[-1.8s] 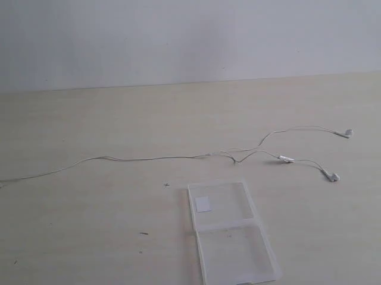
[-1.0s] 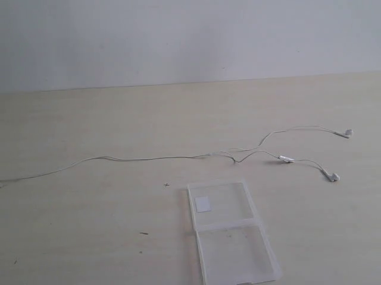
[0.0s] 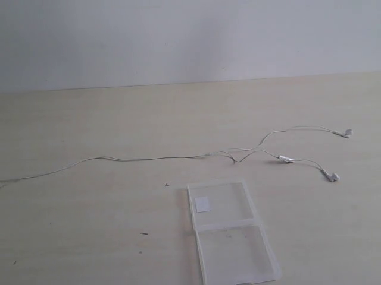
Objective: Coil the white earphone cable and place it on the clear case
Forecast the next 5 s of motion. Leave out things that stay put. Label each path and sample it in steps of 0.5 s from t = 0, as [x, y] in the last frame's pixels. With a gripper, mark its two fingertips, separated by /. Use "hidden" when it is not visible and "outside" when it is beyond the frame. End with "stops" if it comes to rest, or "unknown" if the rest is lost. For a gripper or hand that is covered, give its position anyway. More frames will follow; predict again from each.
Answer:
white earphone cable: [204, 156] [204, 156] [204, 156] [204, 156] [204, 156] [204, 156] [204, 155] [194, 137] [170, 105] [136, 88] [102, 84]
left gripper: outside outside outside [109, 146]/[109, 132] [110, 157]/[112, 143] [111, 161]/[113, 151] [112, 156]/[113, 152] [106, 111]/[108, 108] outside outside outside

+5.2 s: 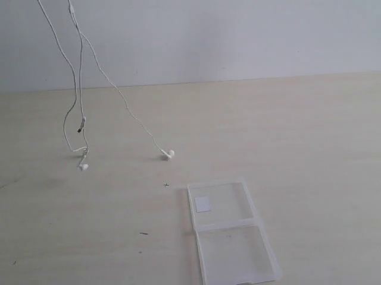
white earphone cable: [89, 83] [92, 92] [76, 113] [81, 108] [85, 104] [76, 107] [85, 104] [80, 111] [91, 115] [106, 117] [106, 116]
right gripper: outside outside outside outside outside outside outside [201, 45]/[209, 38] [124, 63]/[138, 47] [61, 66]/[80, 43] [57, 77]/[74, 56]

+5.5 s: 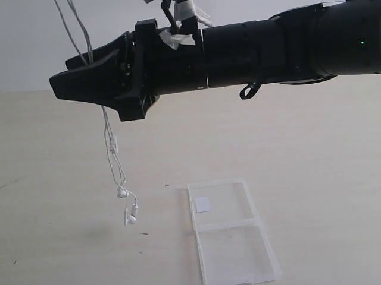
white earphone cable: [106, 115] [101, 117] [99, 118] [98, 113] [98, 108] [102, 98] [119, 72] [116, 62] [148, 82] [147, 93] [163, 109]
right gripper: [53, 87]/[68, 68] [59, 81]/[65, 73] [60, 83]/[69, 72] [66, 79]/[73, 69] [74, 73]/[78, 67] [85, 56]/[88, 52] [107, 4]/[109, 1] outside outside [144, 19]/[145, 15] [152, 42]/[150, 38]

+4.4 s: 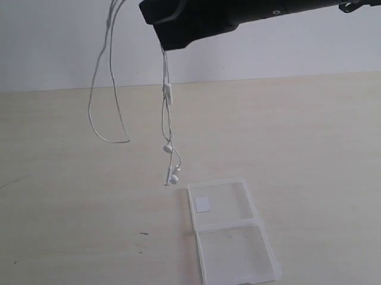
white earphone cable: [144, 89] [160, 108] [179, 113] [184, 100] [181, 107] [168, 99] [160, 90] [154, 81] [147, 73] [141, 68] [137, 71]
left gripper: outside [38, 23]/[26, 5] [65, 26]/[52, 7] [73, 14]/[64, 1] [98, 27]/[91, 6] [126, 36]/[119, 13] [141, 53]/[134, 31] [153, 74]/[146, 51] [164, 88]/[156, 65] [165, 74]/[160, 61] [159, 77]/[157, 68]
right gripper: [143, 14]/[145, 10] [146, 38]/[145, 34] [174, 56]/[171, 52] [186, 39]/[183, 36] [177, 47]/[174, 43] [163, 38]/[161, 34] outside outside outside outside outside

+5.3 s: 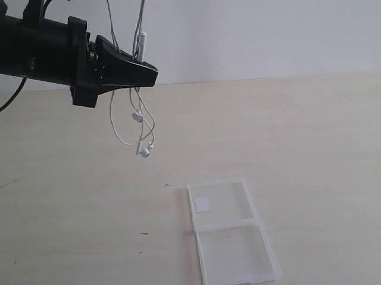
white earphone cable: [135, 72] [135, 72] [149, 64] [148, 67] [152, 71] [150, 70] [134, 62] [137, 63] [146, 62] [146, 60] [149, 63]
left gripper: [156, 78]/[155, 73] [155, 77]/[154, 72] [156, 74]/[153, 68] [161, 77]/[152, 62] [164, 81]/[155, 63] [164, 77]/[156, 61] [163, 63]/[159, 55] [162, 64]/[158, 57] [163, 73]/[151, 57] [157, 70]/[142, 55] [155, 66]/[143, 55]

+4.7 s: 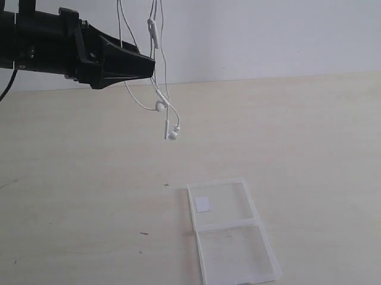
white earphone cable: [150, 58] [149, 66] [146, 63] [144, 60] [141, 58] [140, 56] [140, 54] [136, 53] [135, 51] [135, 46] [139, 47]
left gripper: [153, 68]/[138, 55] [156, 65]/[147, 55] [157, 62]/[147, 52] [156, 58]/[147, 50] [155, 54]/[147, 47] [155, 51]/[147, 45] [153, 50]/[149, 46] [149, 54]/[149, 50] [145, 56]/[145, 53] [133, 55]/[133, 51] [128, 56]/[128, 52]

